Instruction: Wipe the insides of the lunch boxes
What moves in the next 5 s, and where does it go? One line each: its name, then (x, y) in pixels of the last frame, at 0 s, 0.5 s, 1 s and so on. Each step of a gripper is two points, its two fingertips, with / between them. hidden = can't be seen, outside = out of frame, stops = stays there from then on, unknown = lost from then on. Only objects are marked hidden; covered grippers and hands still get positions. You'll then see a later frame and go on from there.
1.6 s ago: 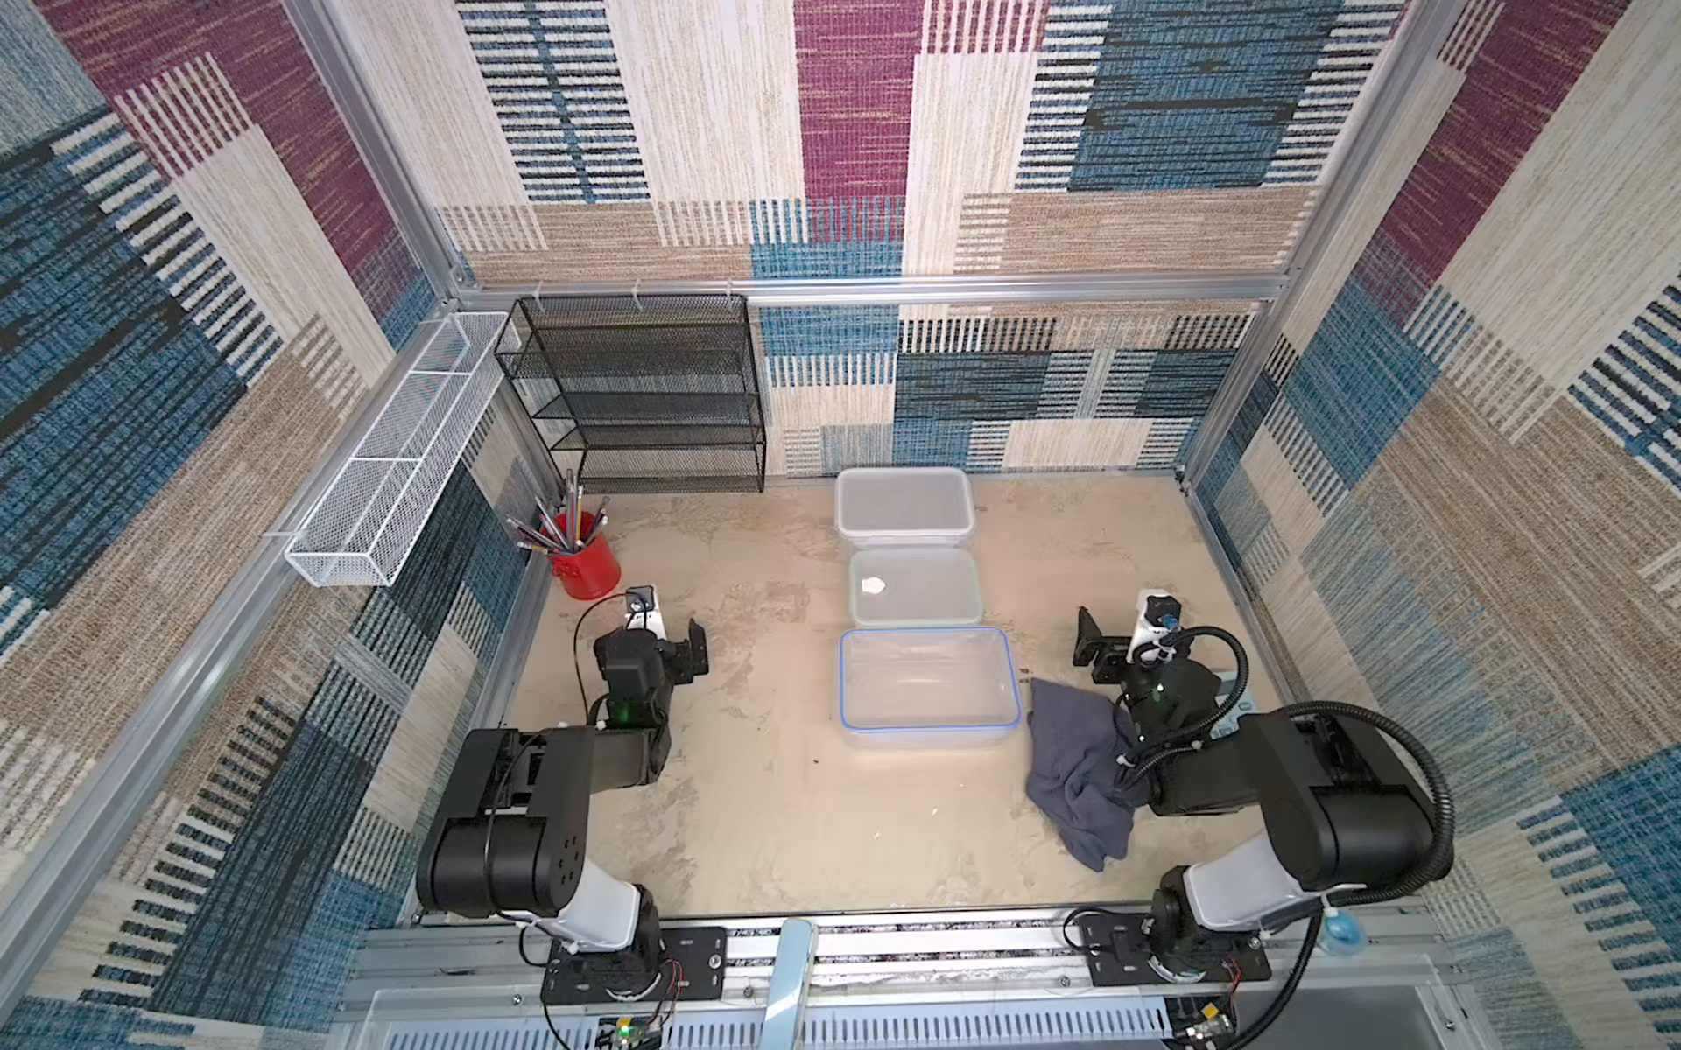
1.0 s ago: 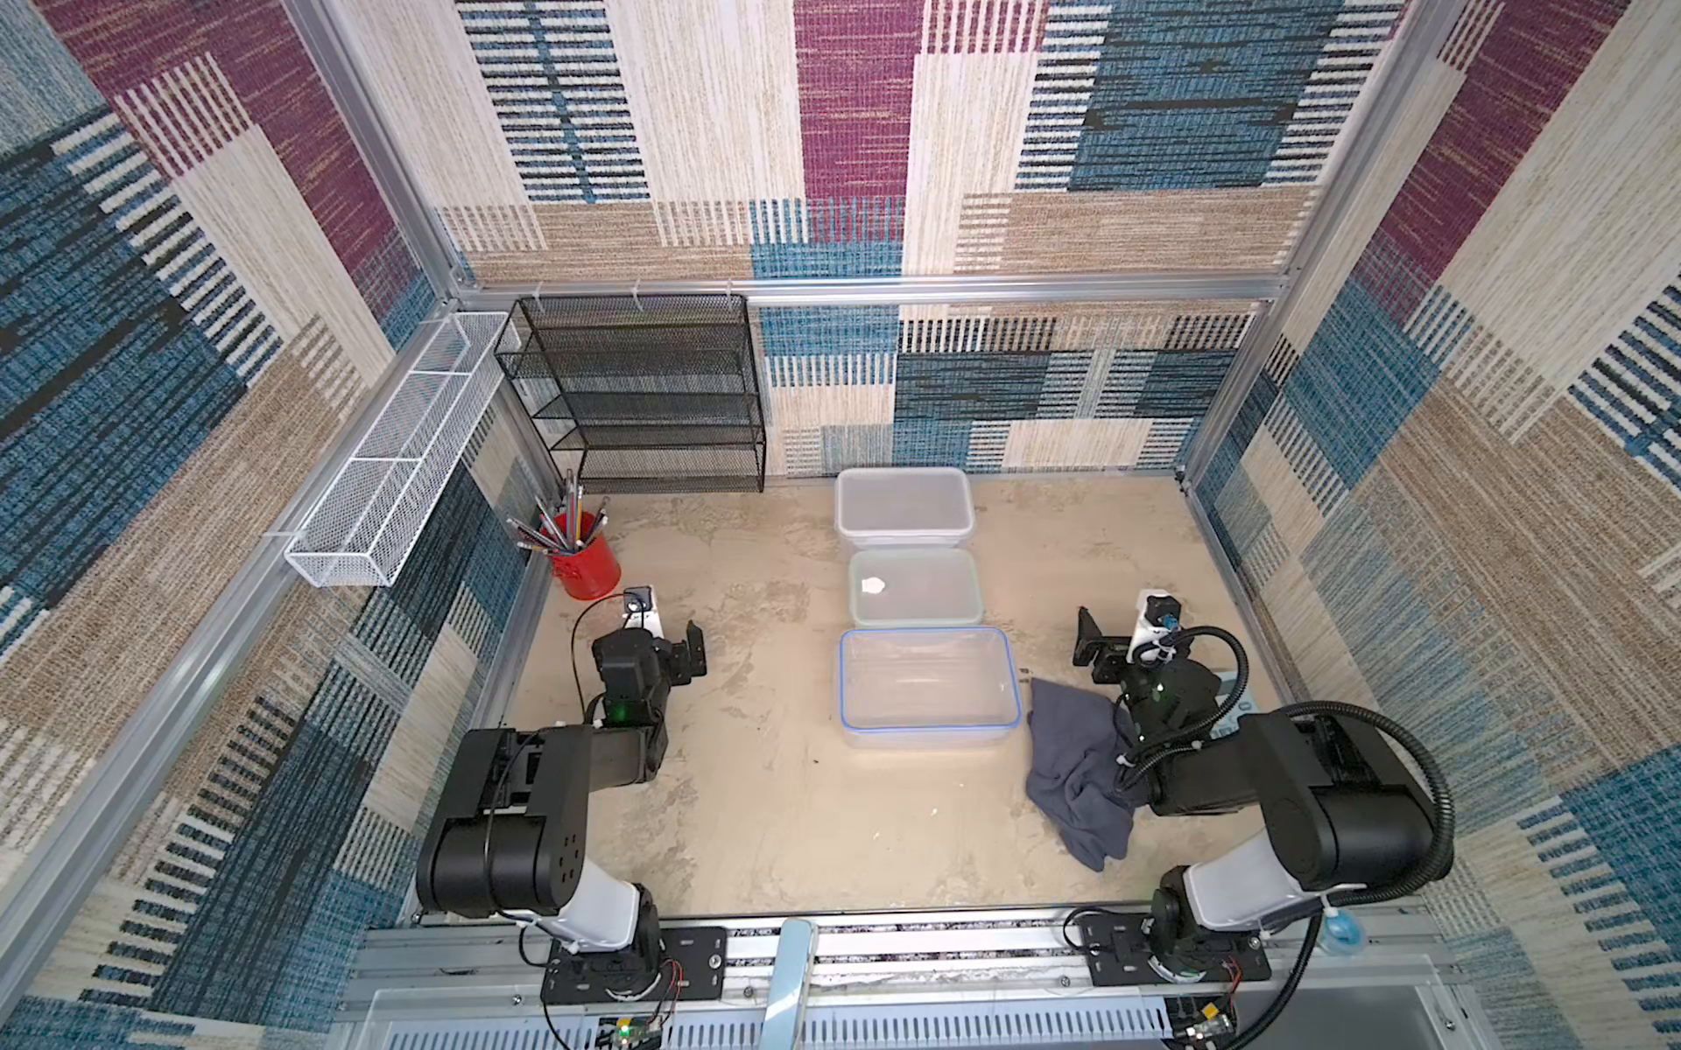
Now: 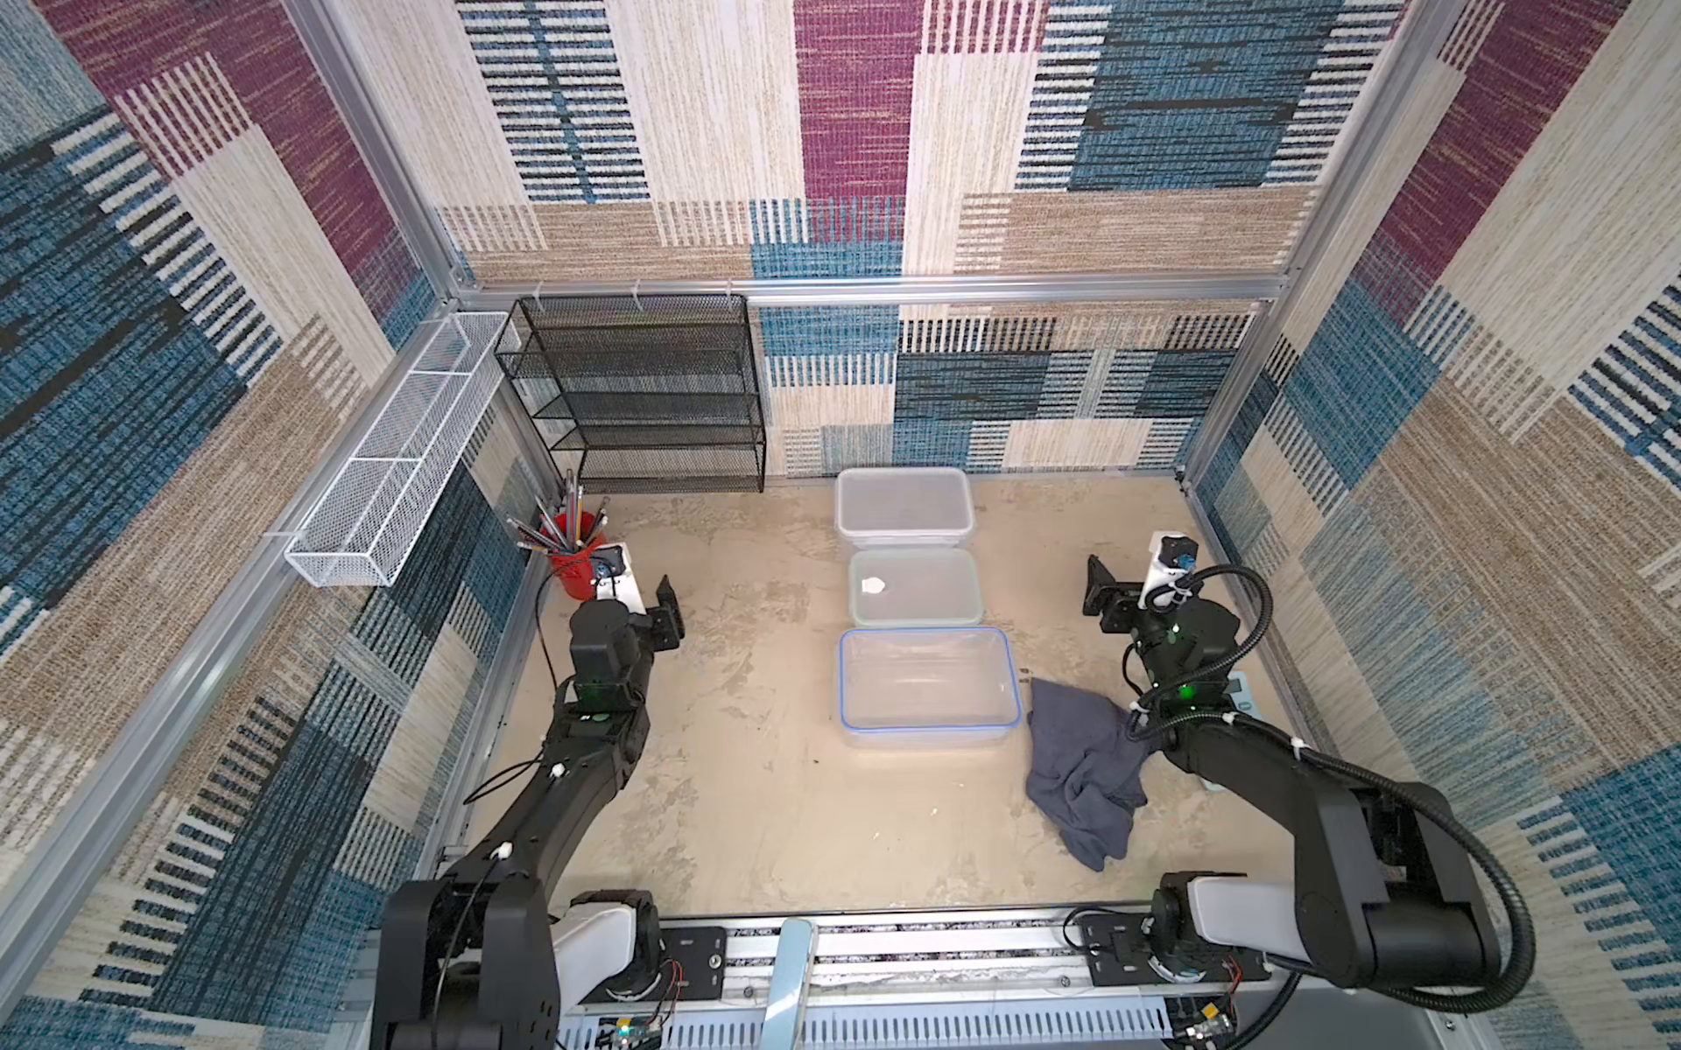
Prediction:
robot's left gripper: (617, 588)/(666, 580) (759, 577)/(799, 581) (875, 618)/(909, 628) (888, 655)/(921, 665) (899, 653)/(931, 663) (901, 656)/(931, 666) (912, 667)/(941, 676) (920, 672)/(947, 680) (930, 676)/(956, 684) stops
robot's right gripper: (1095, 557)/(1157, 557) (1038, 578)/(1072, 587) (1032, 639)/(1050, 664) (1048, 651)/(1057, 681) (1025, 660)/(1032, 695) (1009, 663)/(1014, 699) (1006, 660)/(1006, 693) (1012, 668)/(1010, 695) (1018, 675)/(1015, 697) (1019, 685)/(1018, 698) (1022, 657)/(1019, 678)

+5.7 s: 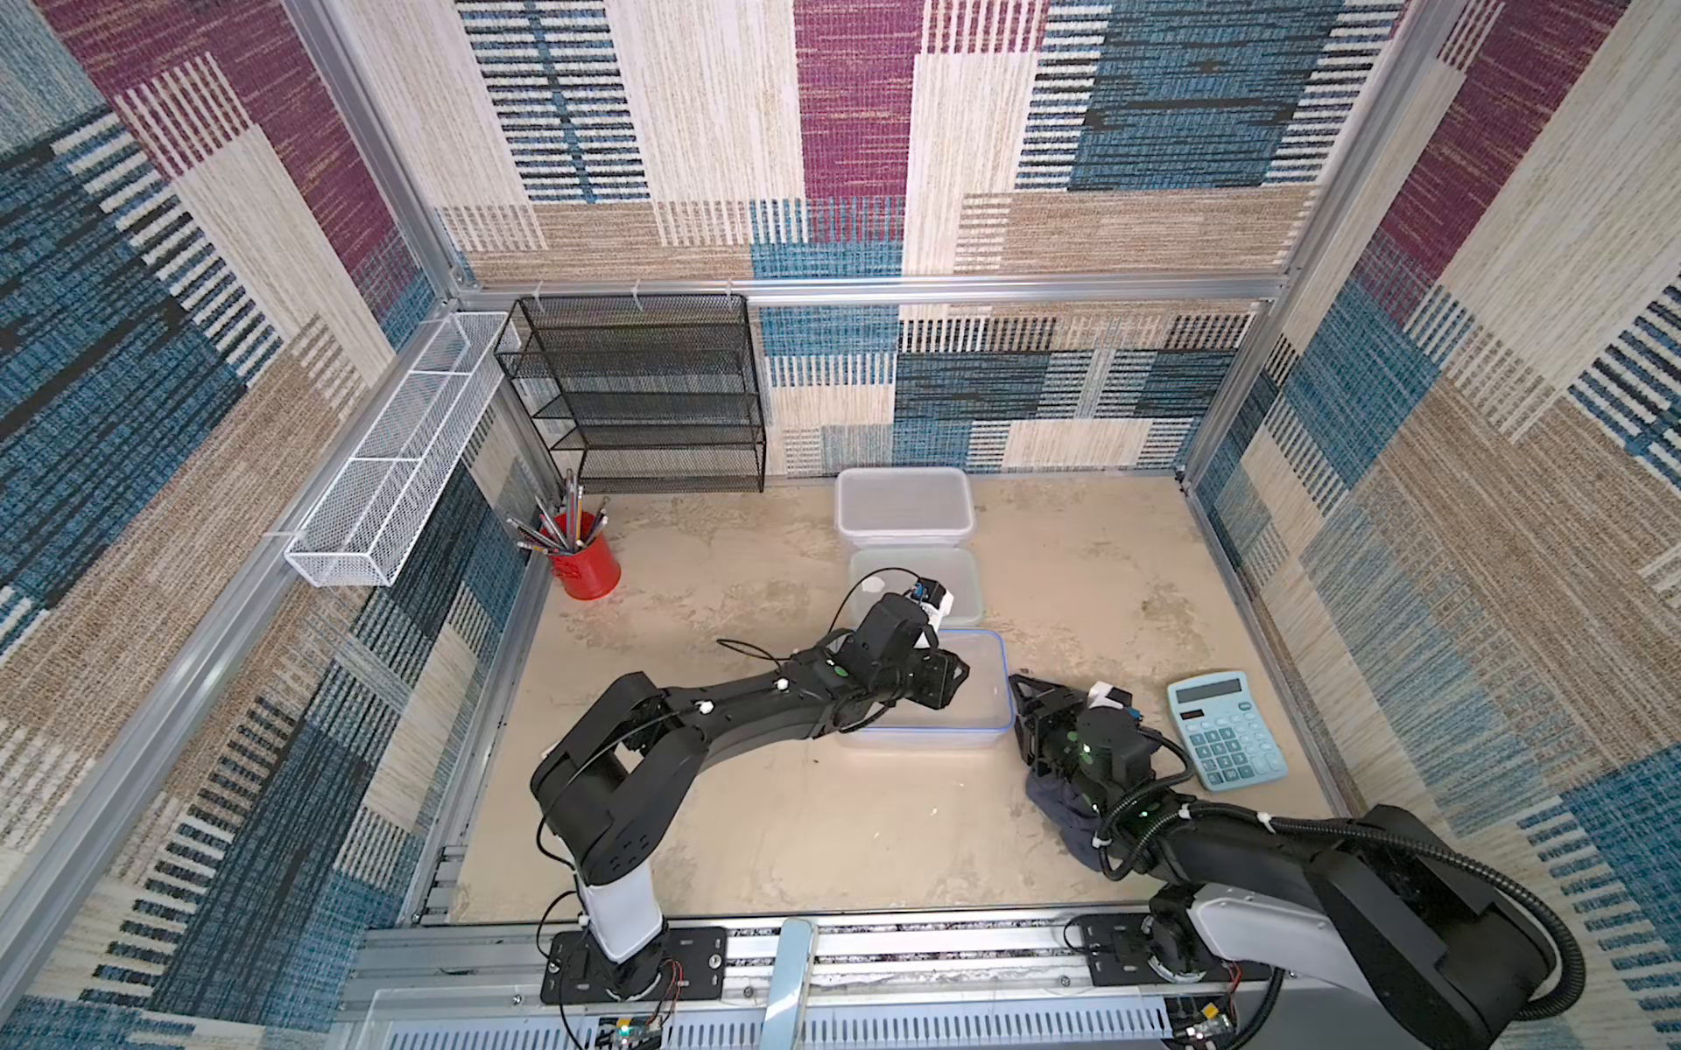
robot's left gripper: (938, 676)/(962, 685) (937, 676)/(962, 684) (933, 675)/(958, 682) (933, 675)/(958, 683) (933, 670)/(961, 679) (902, 618)/(952, 632) (783, 662)/(838, 655) (784, 702)/(823, 672) (808, 704)/(831, 668) (826, 686)/(839, 651) (833, 683)/(840, 653)
robot's right gripper: (1012, 678)/(1014, 704) (1010, 675)/(1008, 694) (1010, 678)/(1008, 689) (1012, 676)/(1012, 684) (1026, 649)/(1037, 695) (1017, 615)/(1046, 643) (922, 626)/(942, 628) (906, 656)/(911, 655) (901, 665)/(901, 665) stops

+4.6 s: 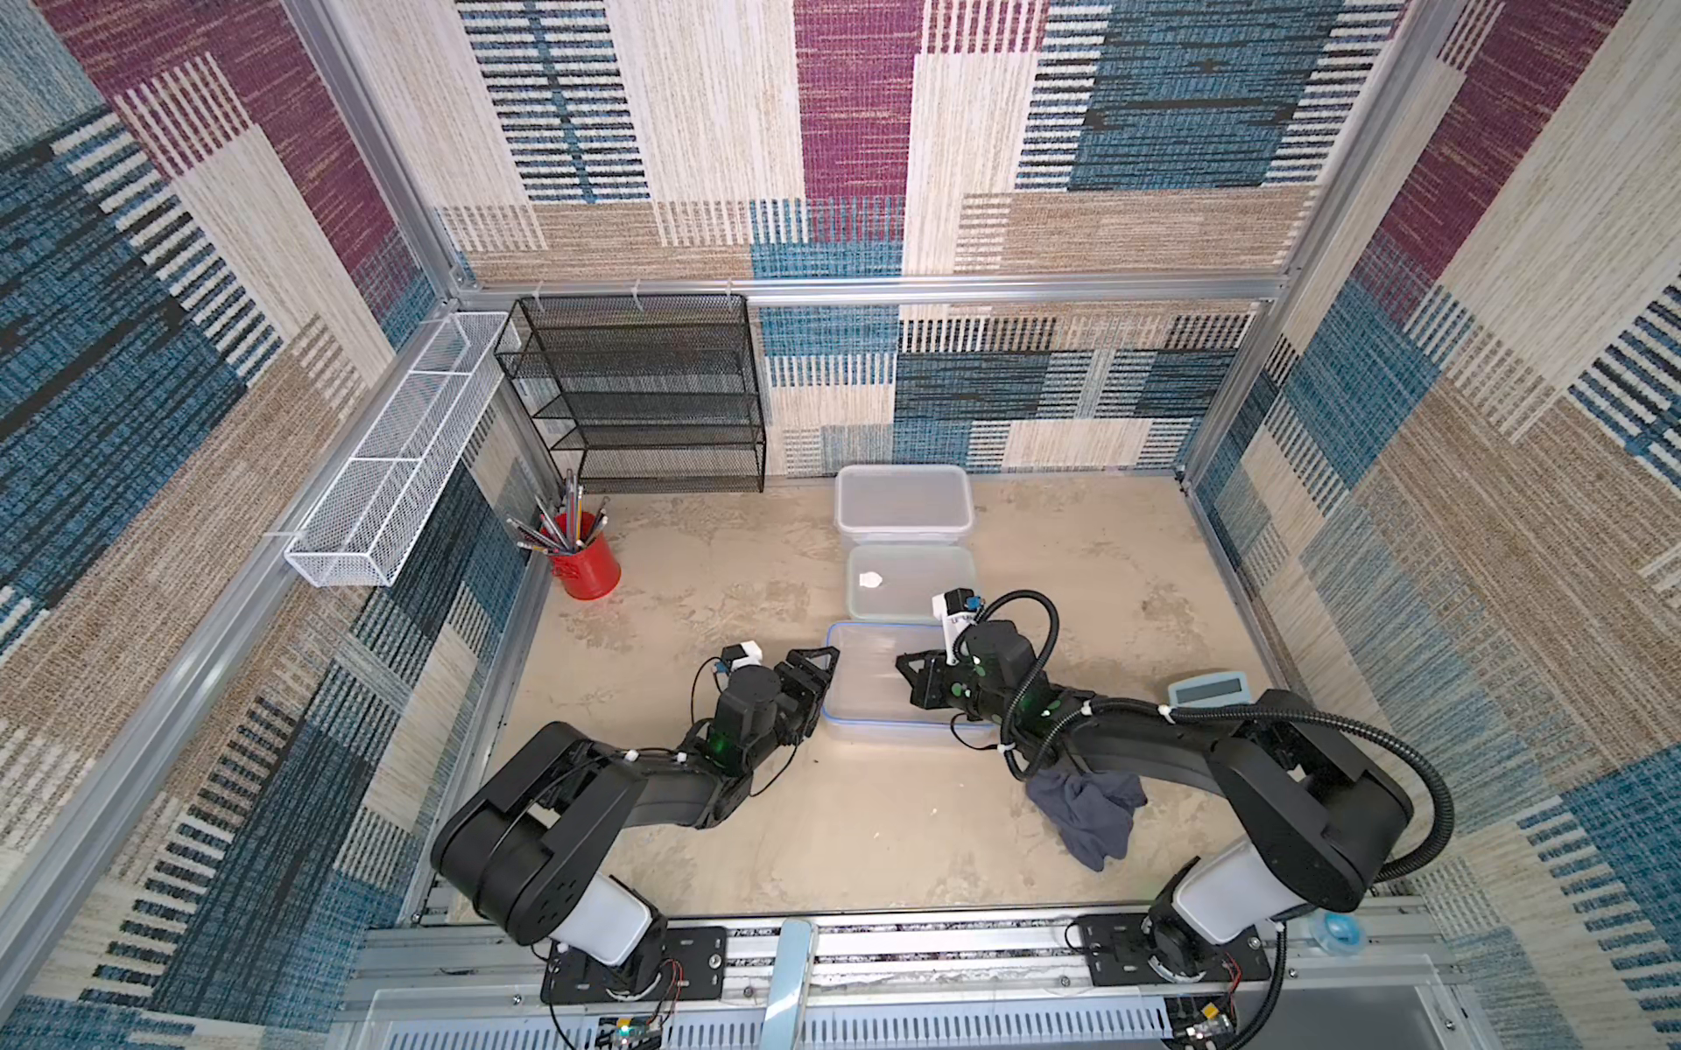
robot's right gripper: (901, 669)/(901, 669) (898, 669)/(898, 669) (894, 666)/(894, 666) (887, 665)/(887, 665) (882, 666)/(882, 666) (877, 668)/(877, 668) stops

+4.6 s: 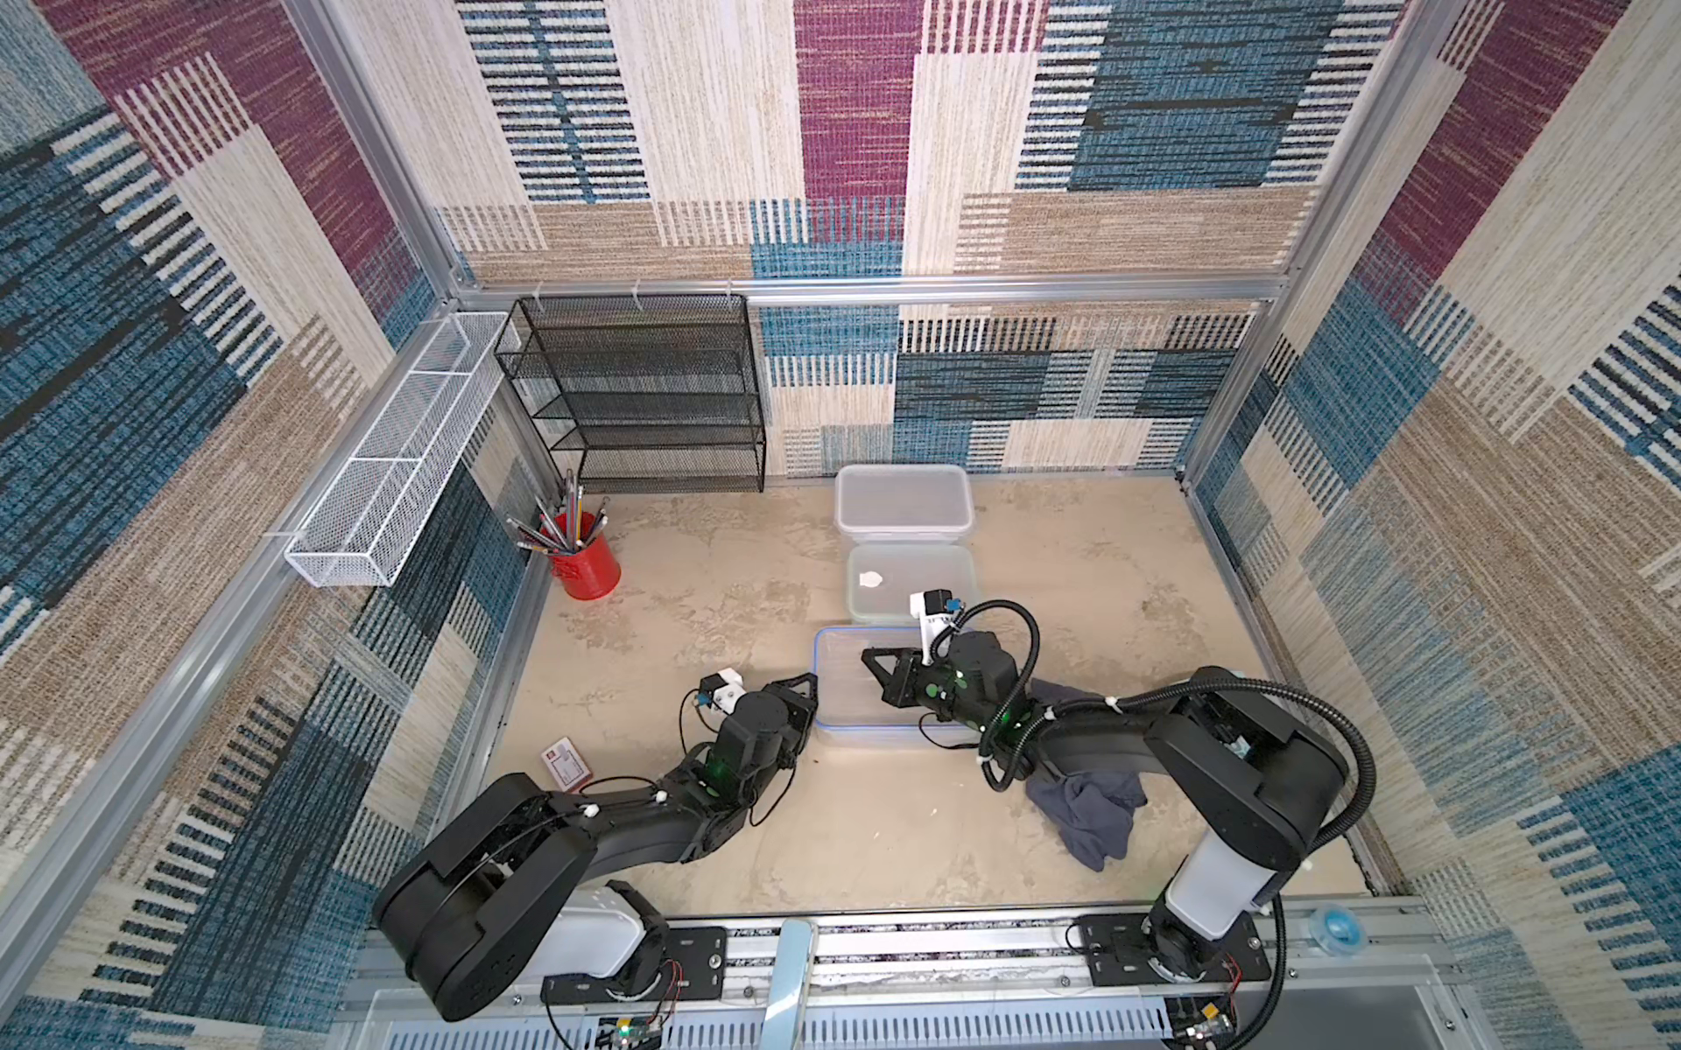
robot's left gripper: (809, 692)/(814, 675) (809, 694)/(816, 678) (806, 699)/(815, 682) (805, 690)/(815, 661) (806, 679)/(809, 658) (802, 669)/(803, 662) (809, 667)/(811, 652) (807, 667)/(808, 660) (805, 664)/(806, 658) (800, 670)/(806, 662) (802, 647)/(827, 623)

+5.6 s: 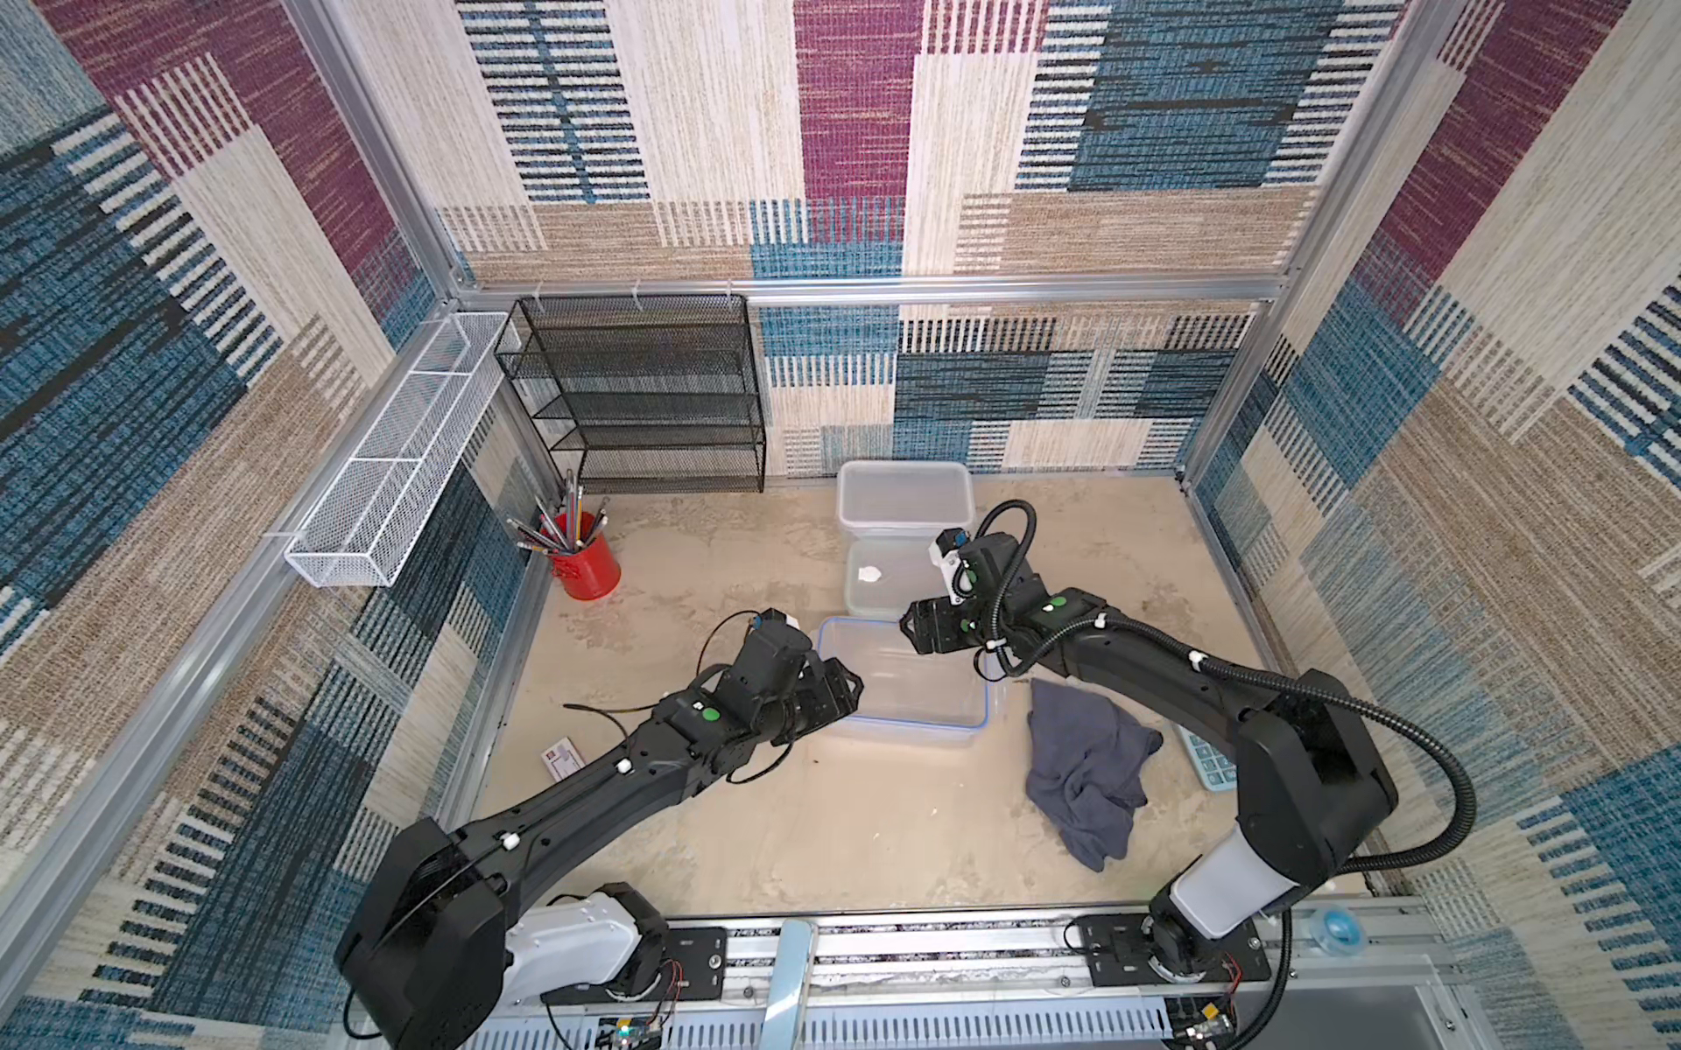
clear lunch box with blue-rimmed lid: (901, 677) (905, 687) (901, 702) (868, 729) stops
robot's left gripper: (823, 702)/(861, 683) (834, 725)/(875, 705) (824, 712)/(863, 690) (804, 689)/(843, 667) (773, 666)/(815, 641) (761, 703)/(800, 675) (773, 714)/(813, 686) (795, 737)/(838, 712) (802, 753)/(841, 727) stops
robot's right gripper: (903, 624)/(948, 613) (919, 637)/(966, 621) (914, 685)/(948, 676) (882, 717)/(920, 712) (879, 696)/(923, 709) (922, 731)/(946, 753) (904, 745)/(921, 773) (913, 734)/(920, 762) (926, 724)/(927, 748) stops

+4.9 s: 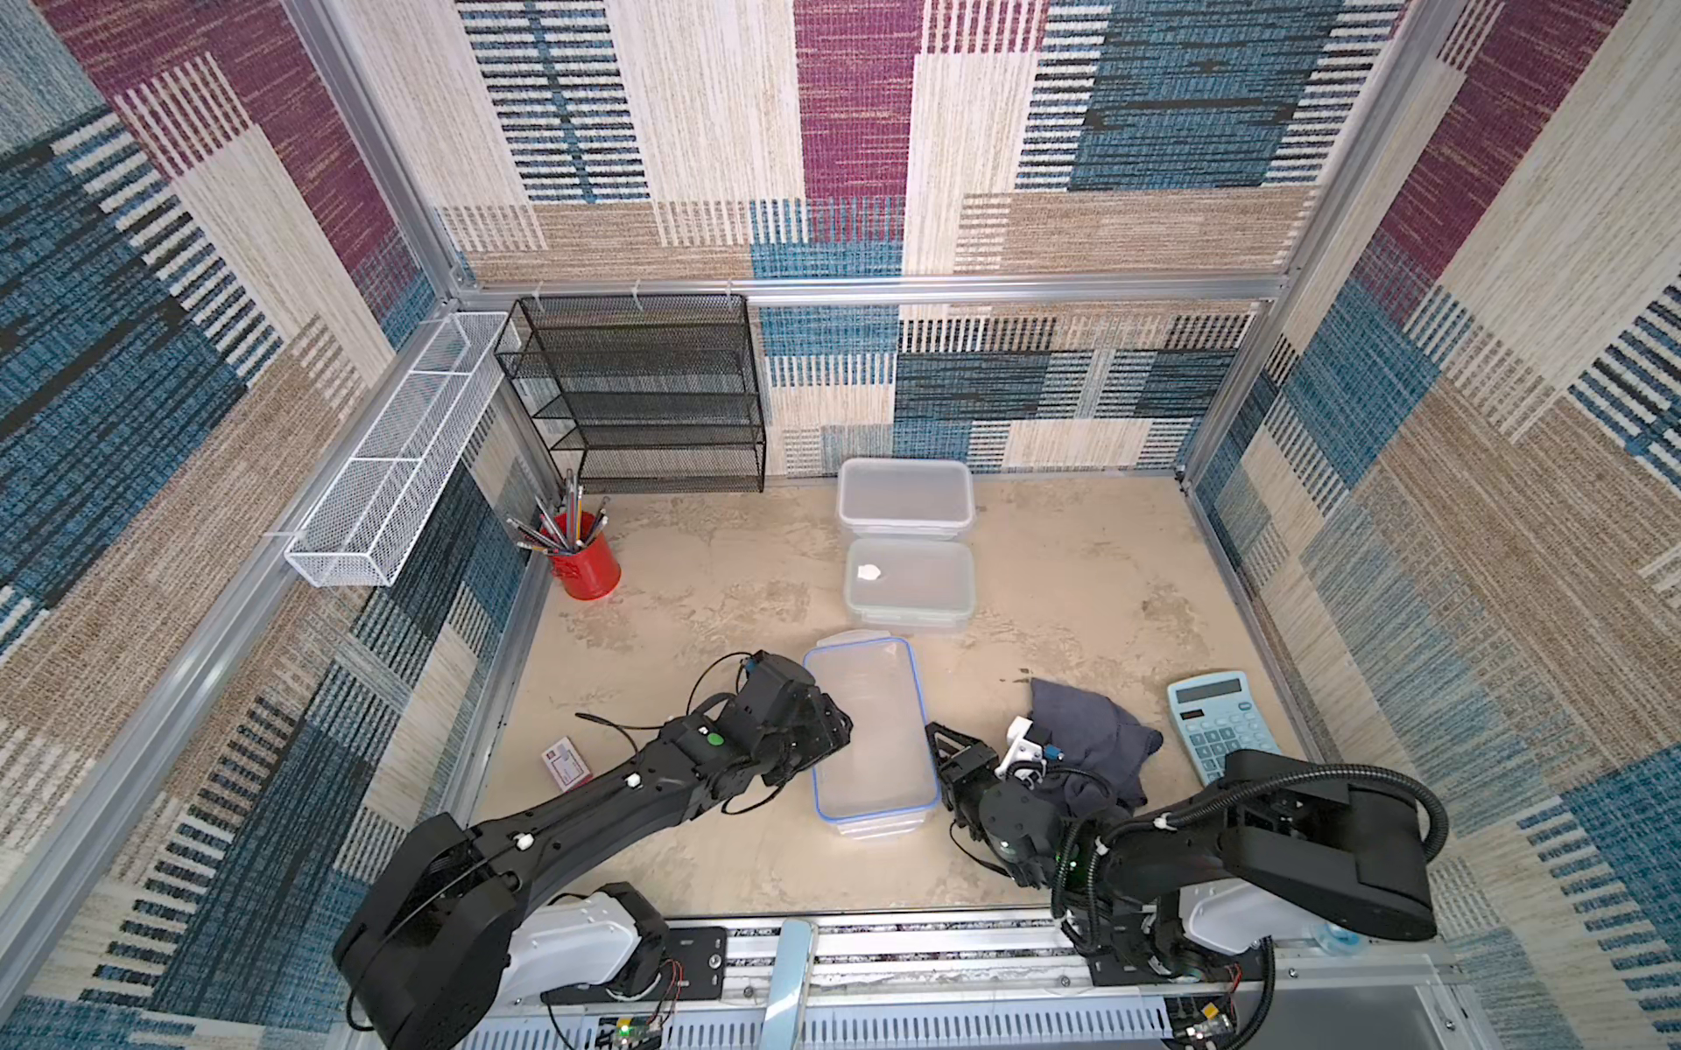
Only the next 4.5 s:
clear lunch box with blue-rimmed lid: (869, 730) (858, 717) (848, 703) (851, 703) (862, 709) stops
robot's left gripper: (812, 750)/(852, 726) (810, 740)/(848, 715) (796, 735)/(834, 710) (791, 738)/(829, 712) (804, 761)/(842, 733) (786, 751)/(829, 720) (792, 764)/(818, 722) (797, 771)/(813, 724) stops
robot's right gripper: (928, 728)/(932, 741) (921, 717)/(923, 727) (905, 709)/(912, 720) (909, 707)/(921, 717) (921, 685)/(963, 720) (929, 650)/(955, 662) (868, 671)/(868, 670) (853, 693)/(853, 693) (852, 706)/(853, 706) (857, 714)/(857, 714)

